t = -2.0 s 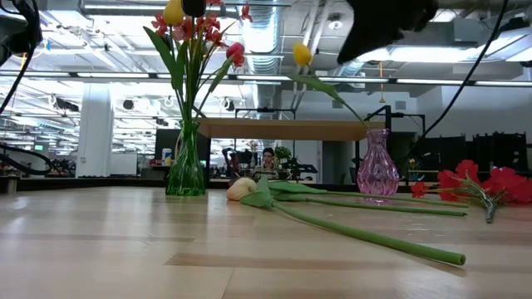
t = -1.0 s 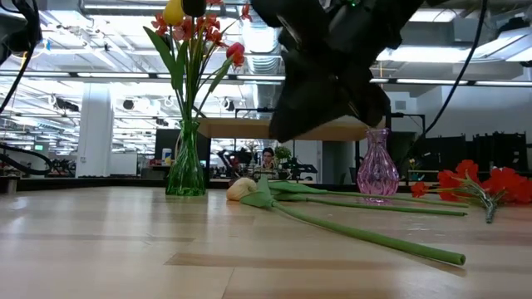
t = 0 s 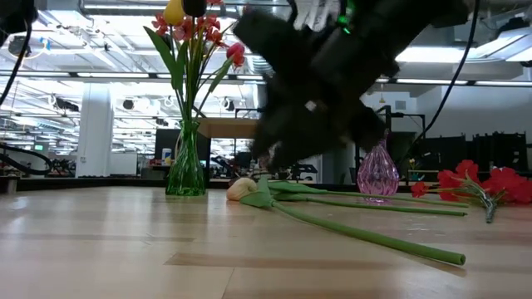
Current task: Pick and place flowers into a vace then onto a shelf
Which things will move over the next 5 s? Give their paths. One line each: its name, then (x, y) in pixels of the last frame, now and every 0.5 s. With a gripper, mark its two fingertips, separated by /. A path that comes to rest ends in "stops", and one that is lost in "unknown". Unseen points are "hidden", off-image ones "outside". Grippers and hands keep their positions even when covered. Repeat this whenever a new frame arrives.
peach tulip: (337, 220) (337, 220) (336, 219) (332, 215) (329, 211) (321, 183) (303, 84) hidden hidden hidden hidden
robot's right gripper: (249, 157)/(267, 166) (259, 172)/(276, 178) (267, 181)/(285, 186) (246, 218)/(266, 222) (259, 224)/(266, 226) (272, 206)/(272, 206) (301, 57)/(301, 57) outside outside outside outside

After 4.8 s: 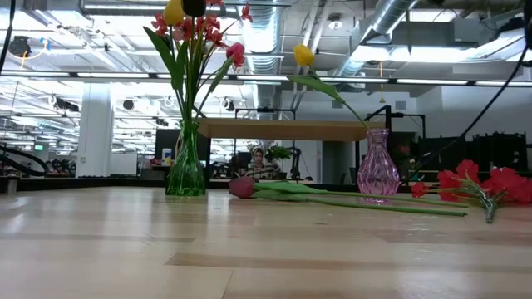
peach tulip: hidden (367, 29) (377, 31) (386, 32) (383, 31) (335, 20) (310, 18) (299, 17) (299, 12) stops
robot's right gripper: outside outside outside (374, 2)/(374, 2) outside outside outside outside outside stops

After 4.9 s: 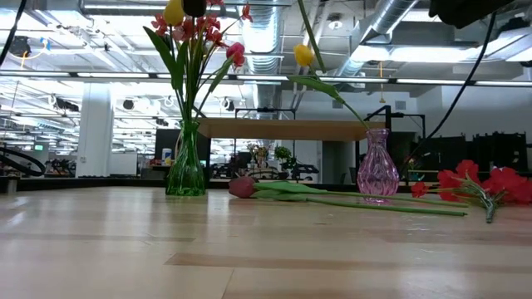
peach tulip: (303, 12) (295, 15) (286, 18) (273, 22) (267, 24) (279, 21) (355, 25) (369, 37) (371, 49) (373, 60) (378, 80)
robot's right gripper: outside outside outside outside outside outside outside (364, 4)/(364, 4) (361, 30)/(361, 30) (361, 34)/(362, 35) (364, 39)/(366, 47)

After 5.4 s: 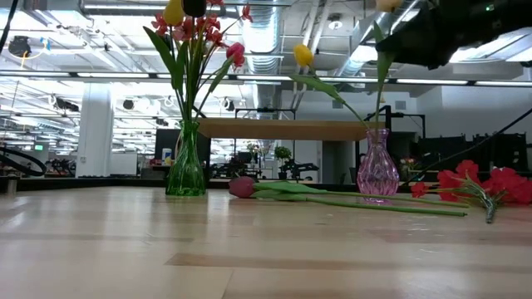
peach tulip: (384, 85) (384, 89) (385, 94) (387, 101) (390, 104) stops
robot's right gripper: (376, 49)/(378, 57) (383, 42)/(385, 50) (386, 32)/(390, 38) (391, 38)/(397, 41) (391, 52)/(393, 56) (404, 48)/(406, 53) (431, 48)/(431, 54) (450, 59)/(449, 71) (469, 86)/(464, 100) (402, 116)/(407, 123) (328, 171)/(344, 171)

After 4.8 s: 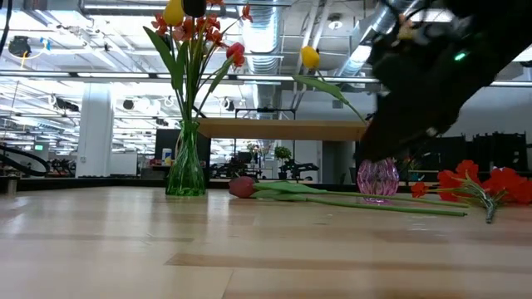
dark pink tulip: (343, 199) (343, 199) (343, 199) (341, 198) (337, 195) (308, 186) (291, 71) hidden hidden hidden hidden
dark pink tulip: (349, 193) (349, 193) (349, 193) (346, 193) (335, 193) (270, 189) (224, 112) (193, 88) (162, 64) (207, 99) (246, 172)
robot's right gripper: (356, 158)/(369, 158) (316, 201)/(333, 198) (318, 221)/(332, 217) (332, 222)/(332, 222) (326, 219)/(326, 219) (321, 189)/(321, 189) (302, 85)/(302, 85) outside outside outside outside

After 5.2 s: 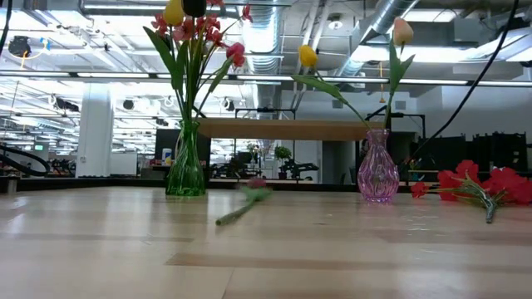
dark pink tulip: hidden hidden hidden hidden hidden hidden (296, 7) (311, 10) (323, 14) (323, 21) (313, 24)

